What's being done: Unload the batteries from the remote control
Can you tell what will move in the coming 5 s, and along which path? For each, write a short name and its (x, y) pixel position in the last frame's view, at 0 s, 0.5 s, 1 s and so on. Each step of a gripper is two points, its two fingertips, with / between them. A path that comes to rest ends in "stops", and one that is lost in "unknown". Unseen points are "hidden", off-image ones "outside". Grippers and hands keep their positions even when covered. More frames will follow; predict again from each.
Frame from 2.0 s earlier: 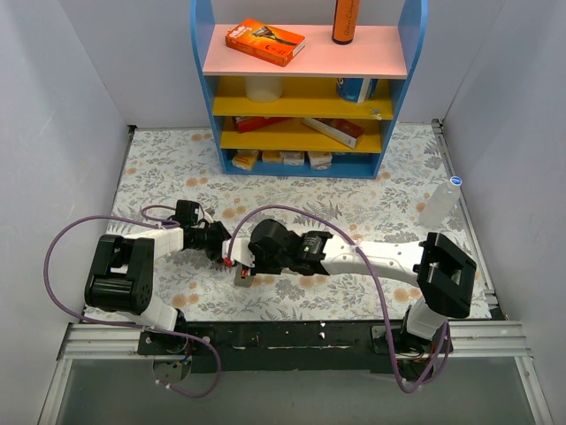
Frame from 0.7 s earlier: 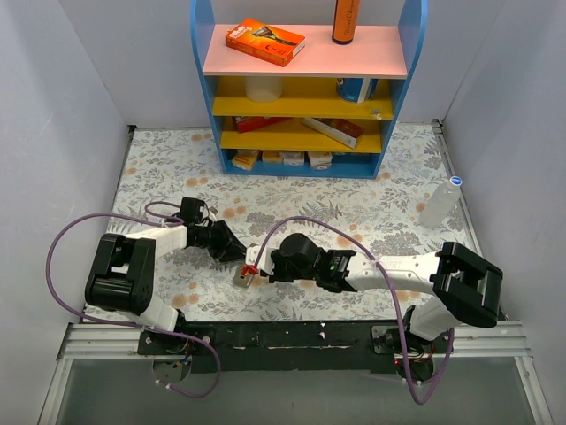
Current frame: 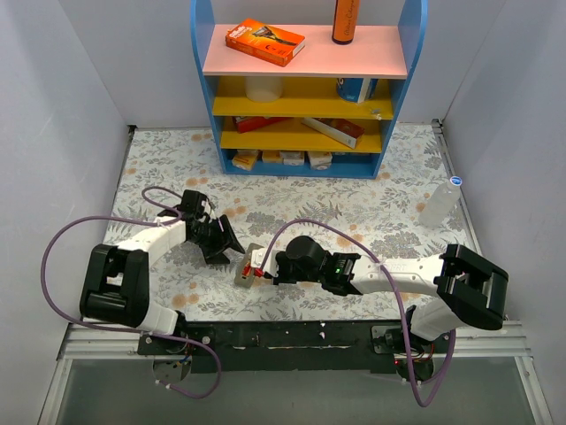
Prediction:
robot's left gripper: (229, 261)/(244, 252) (237, 263)/(248, 257) (241, 262)/(248, 258) (242, 261)/(247, 258) (243, 260)/(247, 257) (242, 260)/(246, 257) (240, 259)/(244, 257) (239, 259)/(243, 256) (238, 259)/(241, 257) (239, 259)/(242, 258) (235, 261)/(244, 256)
robot's right gripper: (269, 268)/(269, 265) (270, 269)/(270, 266) (273, 270)/(273, 267) (270, 271)/(271, 268) (272, 279)/(272, 275) (271, 273)/(272, 270) (267, 269)/(268, 266) (260, 268)/(260, 265) (256, 267)/(257, 264) (288, 278)/(289, 276) (283, 269)/(284, 267)

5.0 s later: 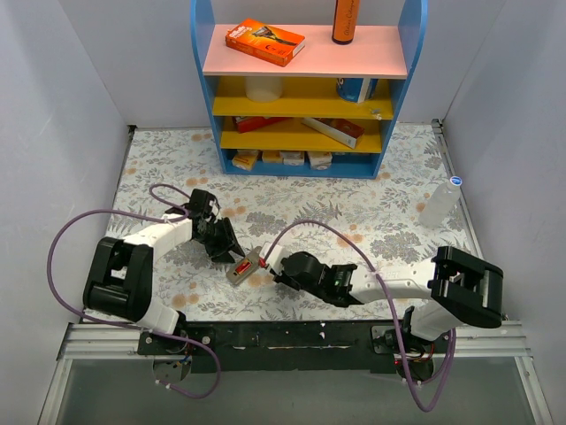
thin clear screwdriver: (271, 271) hidden hidden hidden (270, 271) (268, 271) hidden hidden (279, 275) (286, 276) (288, 276)
robot's left gripper: (234, 260)/(244, 254) (232, 252)/(241, 247) (234, 264)/(240, 261) (236, 264)/(242, 260) (232, 248)/(249, 239) (231, 251)/(248, 244) (224, 253)/(241, 245) (224, 248)/(242, 240) (243, 237)/(268, 236) (246, 247)/(274, 254) (245, 251)/(271, 260)
robot's right gripper: (282, 268)/(283, 266) (282, 275)/(283, 272) (282, 279)/(284, 276) (280, 278)/(281, 275) (282, 279)/(283, 277) (276, 279)/(277, 276) (266, 275)/(267, 272) (273, 277)/(275, 275) (295, 287)/(296, 285) (304, 291)/(305, 288) (305, 291)/(307, 288)

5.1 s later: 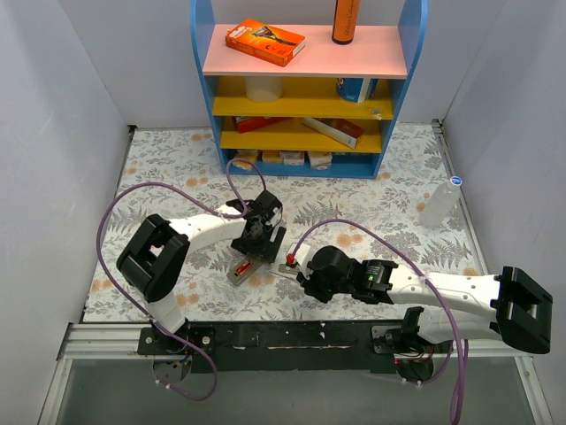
grey remote control: (248, 266) (257, 260) (263, 248) (261, 248) (262, 248) (262, 248) (261, 248) (261, 248) (261, 246) (255, 230) (243, 204)
red battery: (242, 267) (253, 262) (261, 251) (258, 251) (259, 251) hidden hidden hidden hidden hidden (210, 281)
red battery: (245, 269) (256, 263) (264, 251) (262, 251) hidden hidden hidden hidden hidden hidden (246, 212)
thin clear screwdriver: (288, 276) (288, 276) (282, 264) hidden hidden hidden hidden hidden hidden hidden (232, 281)
robot's left gripper: (245, 252)/(269, 261) (253, 247)/(269, 250) (257, 236)/(273, 233) (256, 236)/(271, 232) (256, 236)/(271, 232) (255, 237)/(270, 232) (254, 237)/(269, 232) (254, 236)/(269, 231) (254, 233)/(269, 229) (253, 232)/(268, 227) (238, 202)/(252, 196)
robot's right gripper: (305, 291)/(307, 288) (305, 290)/(306, 287) (298, 266)/(300, 264) (294, 256)/(296, 253) (294, 258)/(296, 255) (292, 263)/(293, 261) (291, 264)/(292, 261) (291, 264)/(292, 261) (291, 263)/(292, 261) (290, 263)/(291, 260) (246, 288)/(248, 285)

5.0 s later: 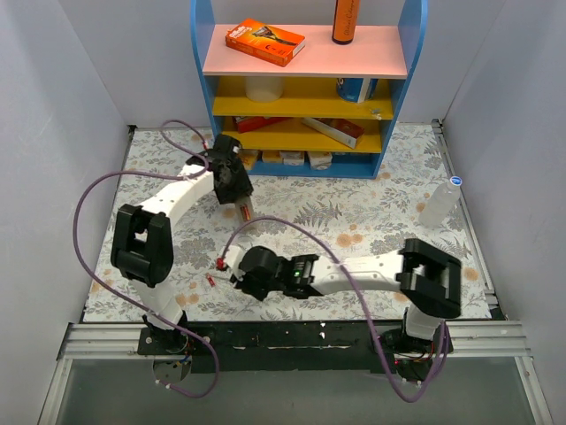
grey remote control: (242, 203) (190, 206) (195, 214) (214, 234) (227, 247) (229, 252) (236, 250) (249, 243) (251, 242) stops
red battery: (210, 281) (194, 288) stops
red battery: (246, 212) (194, 209) (199, 218) (219, 238) (232, 250) (234, 254) (240, 250) (250, 236) stops
thin clear screwdriver: (232, 281) hidden hidden (254, 267) (256, 268) hidden hidden (272, 249) hidden hidden hidden
robot's left gripper: (233, 200)/(248, 194) (175, 198)/(189, 188) (182, 207)/(196, 197) (205, 228)/(216, 217) (220, 243)/(230, 230) (215, 252)/(232, 231) (205, 224)/(224, 209) (220, 248)/(234, 238) (234, 240)/(243, 233) (244, 239)/(249, 234) (245, 238)/(250, 233)
robot's right gripper: (243, 289)/(244, 287) (223, 307)/(224, 304) (227, 306)/(228, 304) (250, 297)/(252, 295) (264, 284)/(266, 282) (258, 286)/(260, 284) (262, 282)/(264, 280) (285, 264)/(287, 262) (288, 250)/(289, 248) (286, 242)/(287, 240) (283, 243)/(284, 240)

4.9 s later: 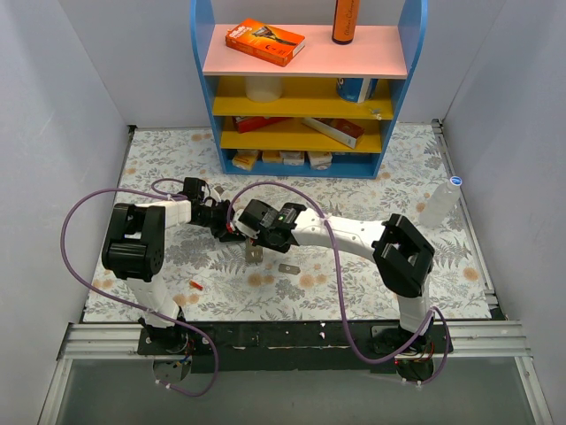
red battery: (252, 237) (252, 237) (252, 237) hidden hidden (254, 238) (254, 237) (256, 244) (256, 245) (253, 246) (229, 254)
robot's left gripper: (245, 238)/(250, 233) (244, 237)/(249, 233) (245, 237)/(249, 233) (245, 237)/(249, 233) (246, 237)/(249, 234) (245, 238)/(249, 234) (245, 238)/(249, 234) (245, 239)/(248, 235) (244, 239)/(248, 235) (244, 239)/(249, 234) (233, 239)/(241, 233)
robot's right gripper: (283, 243)/(284, 240) (284, 241)/(285, 239) (288, 241)/(289, 238) (287, 244)/(287, 241) (287, 248)/(288, 245) (289, 250)/(290, 247) (289, 251)/(290, 249) (290, 253)/(291, 251) stops

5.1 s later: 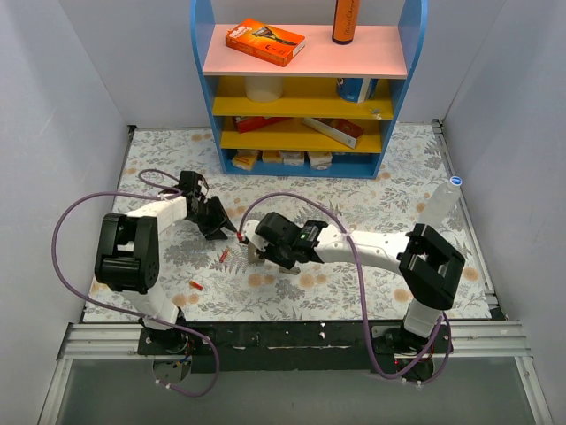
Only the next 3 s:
thin clear screwdriver: hidden (242, 266) (287, 237) (318, 230) (322, 237) stops
robot's left gripper: (226, 237)/(235, 230) (205, 240)/(215, 233) (204, 230)/(217, 221) (215, 222)/(238, 211) (218, 219)/(240, 208) (221, 206)/(241, 198) (220, 199)/(238, 196)
robot's right gripper: (279, 261)/(280, 258) (259, 277)/(260, 274) (301, 242)/(303, 240) (330, 248)/(332, 246) (323, 255)/(335, 248) (317, 237)/(341, 223) (326, 218)/(353, 207)

